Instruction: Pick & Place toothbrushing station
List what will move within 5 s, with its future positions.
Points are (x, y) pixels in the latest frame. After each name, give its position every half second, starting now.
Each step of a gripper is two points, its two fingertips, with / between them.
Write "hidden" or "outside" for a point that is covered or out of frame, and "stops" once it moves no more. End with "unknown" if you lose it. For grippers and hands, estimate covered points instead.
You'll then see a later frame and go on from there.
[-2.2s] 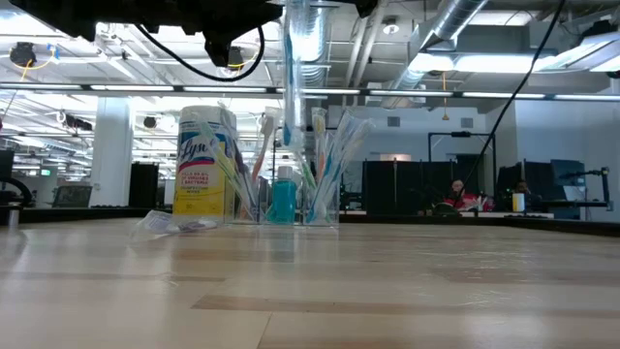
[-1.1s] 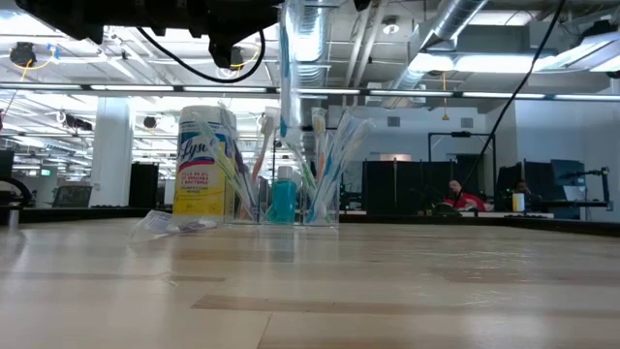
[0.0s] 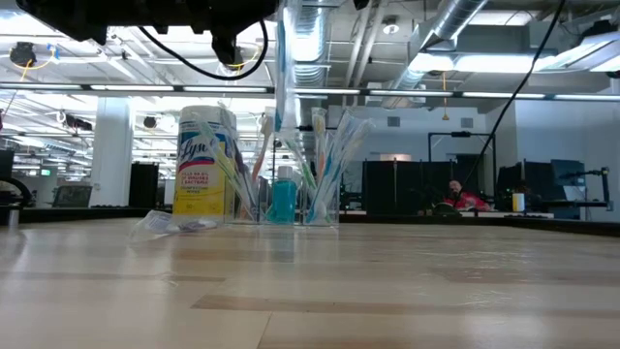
blue toothbrush in clear wrapper: (285, 57) (282, 56) (279, 59) (270, 60) (259, 60) (254, 72) (256, 91) (261, 111) (265, 130) (266, 151) (267, 158)
robot's left gripper: (286, 1)/outside outside outside (279, 12)/(279, 12) (260, 12)/(260, 12) (254, 35)/(254, 35) (255, 52)/(255, 52) (263, 77)/(263, 77) (268, 95)/(268, 95) (272, 122)/(272, 122) (273, 129)/(273, 129)
robot's right gripper: outside outside outside (310, 4)/(311, 12) (329, 17)/(329, 26) (332, 9)/(331, 19) (332, 9)/(331, 19) (332, 13)/(331, 23) (335, 22)/(333, 31) stops

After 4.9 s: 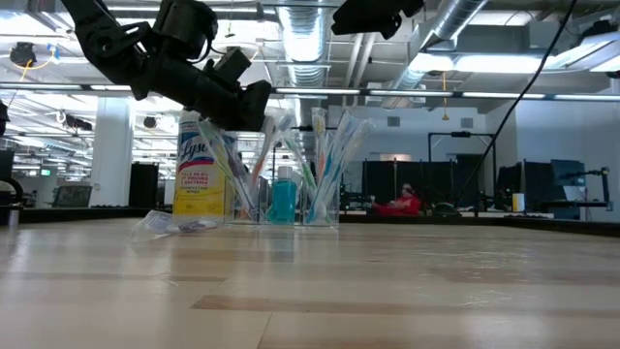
robot's left gripper: (273, 129)/(273, 129) (273, 128)/(273, 128) (270, 129)/(277, 127) (274, 104)/(280, 102) (273, 82)/(277, 78) (242, 122)/(244, 117) (191, 172)/(194, 168) (162, 185)/(163, 182) (156, 183)/(156, 181) (174, 112)/(173, 109) (121, 136)/(119, 134)

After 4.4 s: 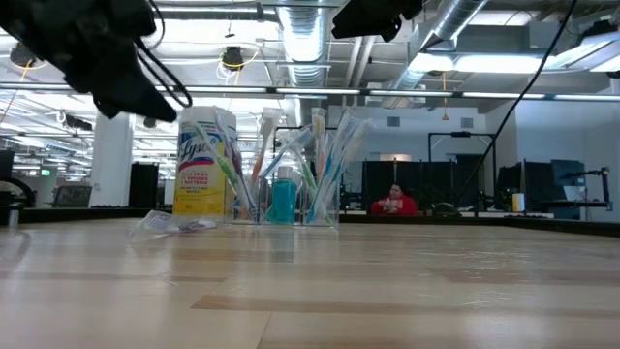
purple toothbrush in clear wrapper: (174, 225) (174, 225) (174, 225) (174, 225) (174, 225) (177, 218) (180, 208) (184, 197) (208, 147) (232, 96) (257, 55)
robot's left gripper: (176, 122)/(176, 120) (133, 126)/(131, 124) (112, 186)/(109, 185) (117, 210)/(108, 207) (122, 225)/(116, 224) (135, 236)/(133, 235) (151, 235)/(151, 235) (151, 192)/(151, 192) (190, 57)/(190, 57) outside outside
robot's right gripper: (335, 26)/(334, 35) (335, 26)/(334, 35) (335, 26)/(334, 35) (335, 26)/(334, 35) (335, 26)/(334, 35) (335, 25)/(333, 34) (335, 25)/(333, 34) (335, 25)/(333, 34) (334, 24)/(333, 33) (331, 20)/(330, 29) outside/(322, 10)

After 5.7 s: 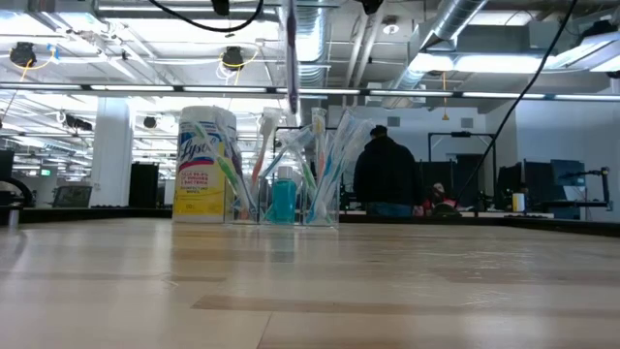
purple toothbrush in clear wrapper: (292, 45) (293, 42) (294, 39) (298, 43) (302, 47) (305, 54) (309, 62) (314, 73) (314, 100) (311, 113) (308, 122)
robot's right gripper: outside outside outside outside/(289, 8) outside/(293, 2) outside (298, 8)/(298, 8) (304, 37)/(304, 37) (308, 58)/(308, 58) (306, 83)/(306, 83) (301, 85)/(301, 85)

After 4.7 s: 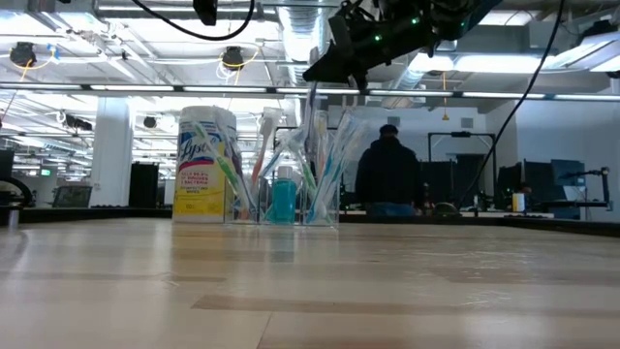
purple toothbrush in clear wrapper: (310, 113) (306, 128) (310, 133) (311, 137) (313, 141) (314, 144) (314, 147) (314, 152) (313, 160) stops
robot's right gripper: (305, 77)/(305, 77) (299, 95)/(300, 95) (302, 103)/(302, 103) (299, 102)/(299, 102) (303, 110)/(303, 111) (305, 118)/(305, 118) (306, 121)/(306, 121) (304, 128)/(304, 128) (301, 142)/(302, 143) (296, 133)/(298, 135) (303, 117)/(307, 123)

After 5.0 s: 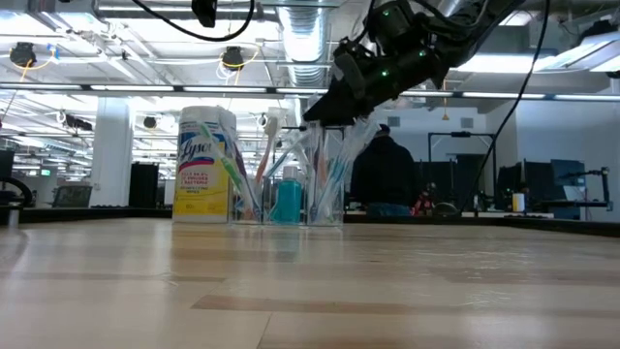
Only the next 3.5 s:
robot's left gripper: outside outside outside outside (220, 14)/(219, 12) (166, 33)/(166, 31) (155, 77)/(154, 76) (147, 78)/(146, 77)
robot's right gripper: (303, 117)/(307, 123) (311, 90)/(315, 98) (351, 45)/(352, 54) (371, 64)/(371, 69) (425, 72)/(423, 77) (465, 66)/(462, 71) (477, 89)/(475, 93) (484, 88)/(480, 92)

